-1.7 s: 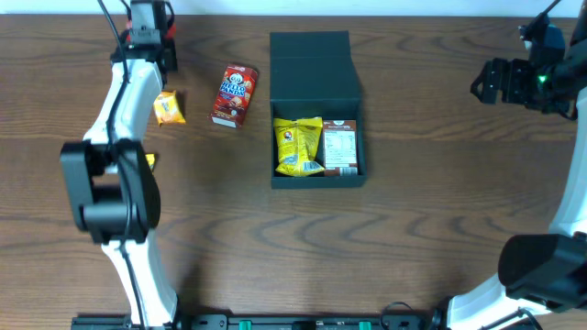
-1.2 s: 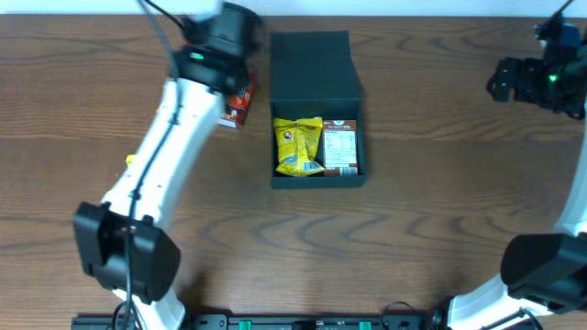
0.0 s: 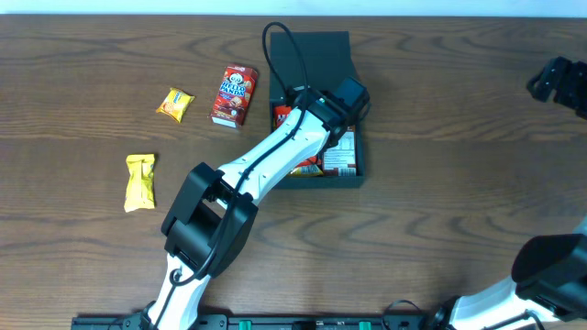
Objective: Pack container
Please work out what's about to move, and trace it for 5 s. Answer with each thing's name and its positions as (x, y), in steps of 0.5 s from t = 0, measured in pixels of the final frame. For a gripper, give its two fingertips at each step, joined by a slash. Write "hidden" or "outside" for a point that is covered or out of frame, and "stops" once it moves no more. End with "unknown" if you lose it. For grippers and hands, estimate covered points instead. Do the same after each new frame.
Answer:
robot's left gripper: (288, 143)/(313, 137) (296, 125)/(316, 124) (306, 118)/(307, 118) (305, 141)/(306, 141) (318, 110)/(319, 110) (298, 131)/(298, 131) (295, 138)/(296, 138) (299, 139)/(299, 139) (284, 86)/(285, 86) (191, 68)/(233, 69) (209, 90)/(246, 99)
robot's right gripper: (531, 84)/(579, 104) (530, 84)/(579, 104) (530, 84)/(579, 104) (530, 84)/(579, 104) (531, 83)/(580, 103) (530, 83)/(579, 103) (530, 84)/(578, 104) (530, 84)/(578, 104) (529, 85)/(578, 105) (528, 86)/(577, 106) (525, 93)/(572, 113)

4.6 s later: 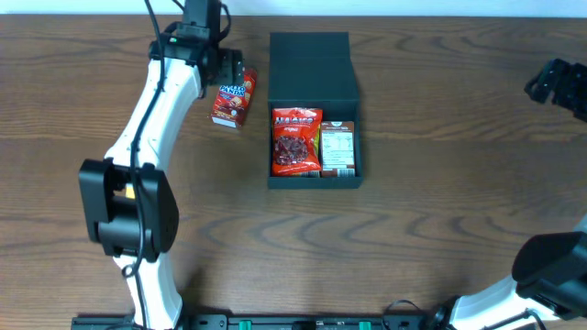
red Hello Panda box: (235, 95) (235, 95) (235, 95) (236, 91) (252, 75) (299, 84) hidden (340, 138) (340, 142) (348, 148) (347, 148)
robot's left gripper: (192, 71)/(234, 74) (210, 92)/(247, 100) (220, 106)/(256, 115) (223, 109)/(242, 113) (236, 85)/(258, 88) (320, 115)/(343, 118) (324, 139)/(346, 141) (328, 142)/(350, 143) (332, 148)/(353, 152) (324, 158)/(365, 167) (318, 117)/(362, 123)
robot's right gripper: (528, 87)/(576, 107) (524, 94)/(572, 114) (523, 95)/(571, 116) (523, 96)/(571, 116) (530, 97)/(580, 117) (564, 102)/outside (561, 99)/outside (522, 92)/(552, 96) (521, 91)/(551, 92) (521, 91)/(551, 92) (530, 90)/(548, 90)

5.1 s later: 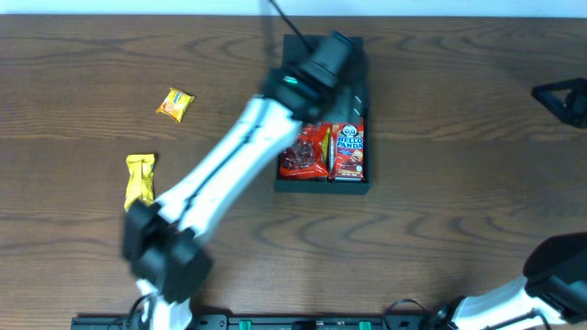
long yellow snack packet: (139, 182) (139, 182) (139, 182) (139, 182) (139, 182) (139, 182) (139, 182) (139, 182) (146, 179) (143, 158) (229, 124)
robot's left gripper: (300, 96)/(346, 100) (154, 80)/(200, 63) (141, 85)/(187, 69) (134, 106)/(179, 94) (142, 97)/(185, 96) (144, 160)/(180, 151) (123, 187)/(166, 171) (128, 190)/(167, 176) (135, 186)/(163, 177) (138, 163)/(148, 160) (221, 111)/(233, 112)
robot's right gripper: (535, 90)/(538, 90) (407, 129)/(407, 129) (369, 142)/(369, 142) (368, 144)/(368, 144) (379, 146)/(387, 148) (391, 145)/(407, 148) (404, 129)/(426, 128) (404, 131)/(428, 131) (405, 133)/(428, 133) (419, 103)/(445, 102) (487, 58)/(524, 58)

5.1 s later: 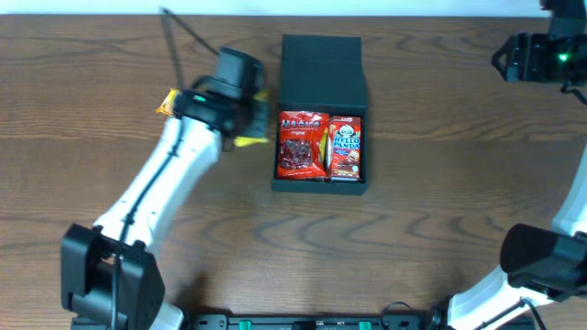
long yellow snack packet: (251, 117) (290, 151) stops
small yellow-orange snack packet: (175, 105) (175, 105) (175, 105) hidden (175, 105) (175, 105) (175, 105) (175, 105) (177, 106) (177, 96) (270, 90)
robot's left gripper: (248, 118)/(261, 120) (299, 141)/(312, 144) (303, 115)/(320, 120) (173, 69)/(217, 71) (160, 95)/(198, 100) (155, 97)/(192, 105) (161, 97)/(196, 105) (167, 101)/(196, 108) (168, 104)/(189, 108) (170, 94)/(188, 98) (260, 81)/(275, 94)
robot's right gripper: (496, 59)/(533, 61) (501, 60)/(539, 63) (500, 60)/(539, 63) (498, 65)/(537, 68) (495, 70)/(535, 74) (494, 73)/(534, 77) (494, 74)/(534, 78) (494, 74)/(534, 79) (494, 74)/(534, 79) (494, 73)/(534, 78) (498, 65)/(539, 69)

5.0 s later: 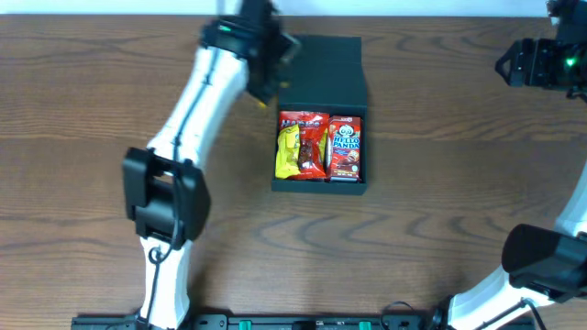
red candy bag: (302, 145) (302, 145) (302, 145) (302, 145) (300, 145) (296, 146) (293, 146) (291, 147) stops
red Hello Panda box: (344, 148) (344, 148) (344, 148) (344, 148) (342, 149) (339, 149) (335, 149) (333, 150) stops
long yellow snack packet: (288, 151) (288, 151) (288, 151) (288, 151) (286, 152) (282, 152) (278, 153) (276, 153) stops
small yellow-orange snack packet: (270, 90) (314, 124) (313, 123) (313, 123) (311, 123) (307, 123) (303, 124) (301, 124) stops
dark green box with hinged lid: (320, 115) (320, 115) (320, 115) (320, 115) (318, 115) (315, 115) (311, 115) (309, 116) (307, 116) (305, 116) (305, 112)
robot's left gripper: (260, 81)/(275, 94) (313, 112)/(321, 134) (306, 113)/(308, 118) (247, 68)/(248, 68) (260, 74)/(261, 74) (245, 100)/(245, 99) (227, 100)/(228, 99) (227, 99)/(228, 99) (249, 83)/(250, 82) (256, 96)/(257, 95) (260, 94)/(260, 94)
robot's right gripper: (498, 65)/(539, 69) (508, 61)/(550, 65) (519, 61)/(532, 62) (442, 76)/(442, 76) (394, 89)/(394, 89) (371, 128)/(371, 128) (357, 137)/(357, 137) (350, 131)/(350, 131) (352, 105)/(352, 105) (348, 108)/(348, 108) (341, 95)/(341, 95)

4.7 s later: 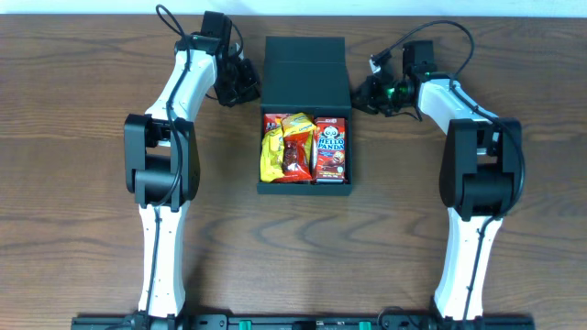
red Hello Panda box: (329, 150) (329, 149) (329, 148) (327, 151) (325, 163) (325, 163) hidden hidden hidden hidden hidden
dark green box with hinged lid: (305, 116) (305, 109) (305, 102) (306, 96) (311, 101) (308, 114) (302, 145) (297, 169) (298, 165) stops
robot's left gripper: (258, 95)/(259, 95) (260, 91)/(260, 90) (264, 79)/(265, 78) (274, 65)/(274, 65) (281, 58)/(281, 58) (273, 38)/(273, 38) (270, 45)/(271, 45) (272, 73)/(273, 73) (268, 86)/(268, 86) (258, 103)/(259, 104) (283, 118)/(284, 118)
robot's right gripper: (345, 101)/(345, 101) (340, 95)/(340, 95) (338, 94)/(338, 94) (335, 84)/(335, 84) (333, 68)/(333, 68) (325, 59)/(325, 59) (320, 57)/(320, 57) (341, 49)/(341, 49) (343, 59)/(343, 59) (356, 48)/(356, 48) (388, 74)/(388, 74)

